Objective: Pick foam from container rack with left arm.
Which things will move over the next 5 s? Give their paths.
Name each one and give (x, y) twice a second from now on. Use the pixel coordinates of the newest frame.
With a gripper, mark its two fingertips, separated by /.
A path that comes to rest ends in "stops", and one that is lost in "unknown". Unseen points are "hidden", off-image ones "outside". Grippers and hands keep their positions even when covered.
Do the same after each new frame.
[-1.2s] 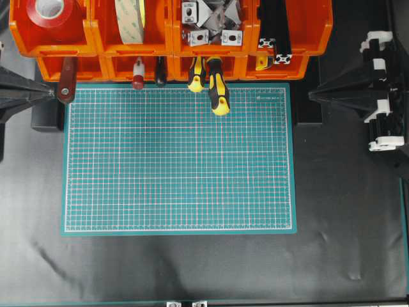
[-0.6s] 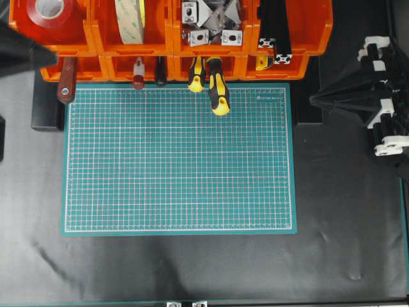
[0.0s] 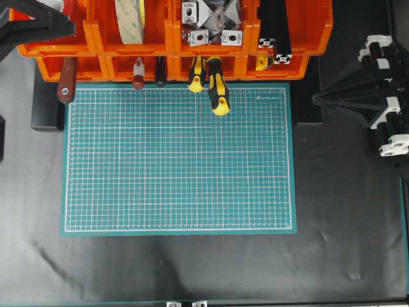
black foam tape roll: (130, 14) (130, 14) (130, 14) (133, 12) (138, 16) (146, 50) (156, 104) (164, 146) (161, 145) (174, 177) (185, 205)
robot's left gripper: (71, 21)/(79, 28) (88, 1)/outside (133, 6)/outside (140, 6)/outside outside (146, 79)/(147, 93) (161, 172)/(161, 193) (162, 176)/(162, 196) (160, 181)/(158, 199) (160, 177)/(158, 202) (148, 156)/(143, 208)
robot's right gripper: (324, 83)/(322, 75) (325, 85)/(323, 77) (334, 84)/(331, 76) (336, 88)/(333, 80) (336, 88)/(334, 80) (341, 86)/(339, 77) (344, 84)/(342, 76) stops

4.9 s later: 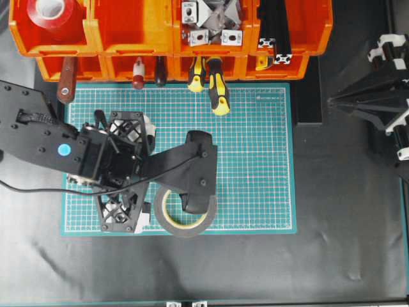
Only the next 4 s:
robot's left gripper: (148, 156)/(143, 209) (150, 157)/(146, 210) (126, 141)/(120, 199) (83, 128)/(68, 184) (30, 95)/(13, 150) (19, 81)/(3, 135) (21, 83)/(5, 136) (25, 86)/(10, 138) (27, 93)/(13, 143)
robot's right gripper: (345, 84)/(342, 76) (344, 85)/(341, 76) (345, 84)/(342, 76) (345, 84)/(343, 75) (346, 84)/(344, 75) (354, 80)/(351, 72) (354, 80)/(351, 72) (353, 81)/(351, 72) (349, 87)/(346, 79)

